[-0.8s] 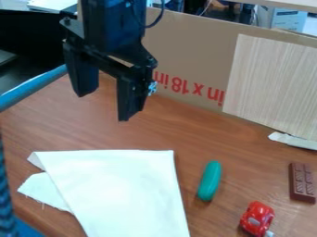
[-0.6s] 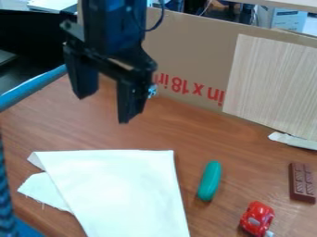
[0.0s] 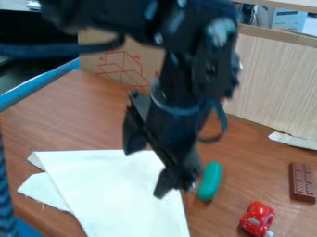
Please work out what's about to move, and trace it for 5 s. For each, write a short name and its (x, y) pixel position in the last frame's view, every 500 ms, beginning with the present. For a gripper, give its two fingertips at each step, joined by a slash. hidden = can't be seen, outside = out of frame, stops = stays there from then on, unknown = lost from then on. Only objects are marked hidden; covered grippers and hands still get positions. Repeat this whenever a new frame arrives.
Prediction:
white cloth: (118, 195) (118, 195) (118, 195) (118, 195) (118, 195) (118, 195) (119, 194) (122, 190) (125, 187) (127, 181) (123, 167)
black robot gripper: (129, 153)/(158, 197) (137, 179)/(164, 225) outside outside outside outside outside outside outside (123, 114)/(128, 116) (104, 80)/(109, 82)

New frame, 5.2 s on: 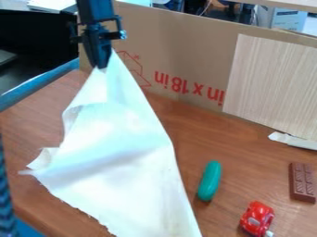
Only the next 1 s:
white cloth: (121, 161) (113, 148) (106, 140)
black robot gripper: (96, 67)/(102, 69) (85, 45)/(92, 46) (80, 38)/(92, 40)

